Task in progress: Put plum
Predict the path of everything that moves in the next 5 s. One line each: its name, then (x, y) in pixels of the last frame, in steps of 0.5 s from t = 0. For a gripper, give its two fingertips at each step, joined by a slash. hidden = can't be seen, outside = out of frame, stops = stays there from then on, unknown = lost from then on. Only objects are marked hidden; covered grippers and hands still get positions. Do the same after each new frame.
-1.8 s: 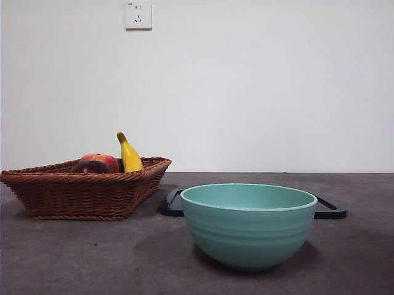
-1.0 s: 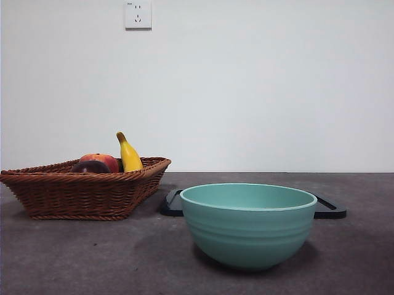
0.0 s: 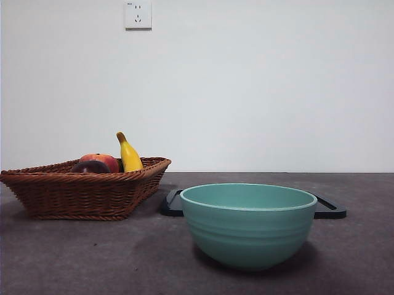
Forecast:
dark purple plum: (91, 176) (91, 176) (91, 176) (91, 176) (91, 176) (91, 176) (91, 176) (107, 107) (189, 89) (241, 166) (251, 209)
left gripper: outside outside outside (0, 29)/(23, 1) (27, 69)/(75, 42) (65, 140)/(108, 131) (73, 175)/(109, 173) (90, 112)/(126, 117) (168, 100)/(208, 85) (225, 172)/(262, 176) (237, 215)/(272, 226)

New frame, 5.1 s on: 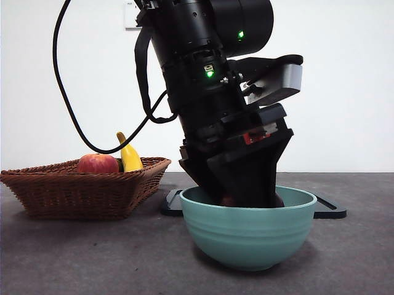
left gripper: (238, 221)/(272, 232) (244, 185)/(283, 189) (194, 81)/(230, 67) (107, 29)/(137, 1) (52, 63)/(73, 1) (45, 74)/(62, 0) stops
right gripper: outside outside outside outside outside outside (323, 42)/(359, 87) (296, 124)/(334, 149) (276, 172)/(304, 182) (273, 200)/(294, 200) (274, 204)/(286, 197)

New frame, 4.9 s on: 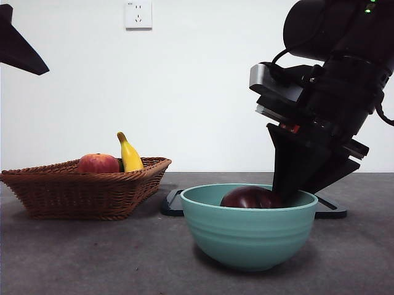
dark purple plum: (251, 214) (244, 190) (242, 155) (241, 135) (243, 163) (246, 177) stops
teal ribbed bowl: (249, 226) (240, 200) (237, 164) (237, 142) (241, 170) (244, 184) stops
right gripper: (275, 209)/(288, 202) (271, 183)/(281, 178) (267, 149)/(277, 148) (264, 133)/(274, 134) (266, 162)/(274, 161) (269, 177)/(277, 176) (267, 177)/(279, 179) (265, 169)/(282, 173) (271, 122)/(292, 127) (293, 38)/(315, 47) (330, 1)/(351, 18)

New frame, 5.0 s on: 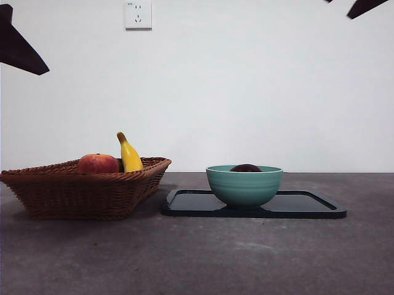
dark purple plum: (246, 178) (246, 178) (246, 178) (246, 178) (246, 178) (246, 178) (246, 178) (246, 178) (246, 178) (236, 136) (217, 58)
left gripper: (46, 73)/(63, 0) (46, 73)/(63, 0) (46, 73)/(63, 0) (61, 65)/(84, 0) (83, 55)/(112, 0) (141, 45)/(178, 11) (201, 96)/(238, 75) (223, 155)/(262, 147) (230, 178)/(268, 178) (222, 139)/(254, 136) (205, 62)/(234, 54)
right gripper: (328, 1)/(350, 17) (366, 1)/(380, 26) (373, 5)/(388, 34) (373, 6)/(388, 34) (373, 6)/(388, 34) (375, 6)/(389, 35) (385, 10)/(393, 38) outside outside outside outside

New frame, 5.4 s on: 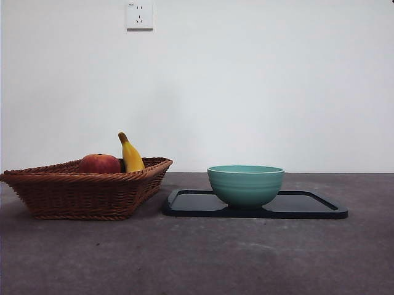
dark purple plum: hidden (70, 23) (73, 119) (78, 172) (87, 177) stops
left gripper: outside (52, 24)/(92, 16) (61, 120)/(94, 117) (66, 174)/(99, 177) (71, 180)/(105, 181) (66, 139)/(108, 137) (66, 57)/(100, 20) (32, 43)/(56, 0) stops
right gripper: outside outside outside outside outside outside outside outside (366, 14)/(380, 37) (299, 62)/(330, 78) (267, 146)/(295, 152)

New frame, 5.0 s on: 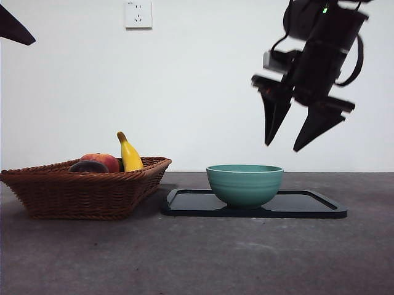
teal ribbed bowl: (244, 186) (244, 185) (246, 168) (260, 57) (262, 55) (264, 186) (252, 215) (250, 225) stops
right gripper: (267, 145)/(295, 151) (268, 179)/(286, 183) (272, 160)/(280, 160) (290, 54)/(299, 57) (295, 47)/(308, 54) (291, 175)/(304, 171) (277, 201)/(295, 195) (271, 206)/(295, 200) (272, 84)/(299, 94) (332, 0)/(360, 0) outside

